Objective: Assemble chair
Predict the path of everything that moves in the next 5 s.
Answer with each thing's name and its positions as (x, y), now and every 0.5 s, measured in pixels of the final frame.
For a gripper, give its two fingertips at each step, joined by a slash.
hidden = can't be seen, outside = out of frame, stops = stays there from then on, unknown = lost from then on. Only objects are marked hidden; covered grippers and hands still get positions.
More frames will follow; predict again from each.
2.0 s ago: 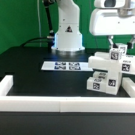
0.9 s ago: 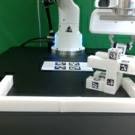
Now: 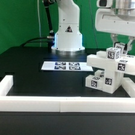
gripper: (118, 48)/(126, 50) (115, 47)/(130, 50) (113, 48)/(134, 50) (113, 49)/(133, 49) (113, 50)/(131, 48) (118, 50)/(126, 49) (118, 50)/(126, 49) (117, 49)/(127, 49) (118, 49)/(127, 50) (114, 48)/(131, 50) (112, 49)/(134, 50)

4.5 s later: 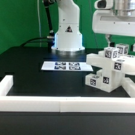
gripper: (114, 48)/(131, 50) (112, 49)/(134, 50) (113, 50)/(133, 49) (114, 51)/(130, 48) (118, 50)/(126, 49) (117, 50)/(126, 49) (117, 50)/(126, 50) (117, 49)/(126, 50) (115, 49)/(129, 51) (112, 49)/(132, 51) (112, 50)/(133, 50)

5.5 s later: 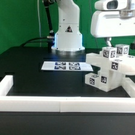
gripper: (113, 51)/(131, 49) (115, 51)/(128, 49) (118, 50)/(126, 50) (117, 50)/(126, 50) (118, 49)/(126, 50) (119, 49)/(126, 51) (114, 49)/(134, 51) (113, 50)/(134, 50) (113, 51)/(132, 50) (114, 52)/(130, 49) (118, 51)/(126, 50)

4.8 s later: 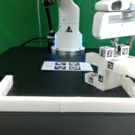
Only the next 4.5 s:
gripper: (118, 51)/(126, 50) (118, 51)/(126, 50) (117, 50)/(127, 50) (118, 50)/(127, 51) (116, 50)/(131, 51) (113, 50)/(134, 51) (113, 51)/(133, 50) (114, 52)/(130, 50) (116, 52)/(126, 50) (117, 51)/(125, 50)

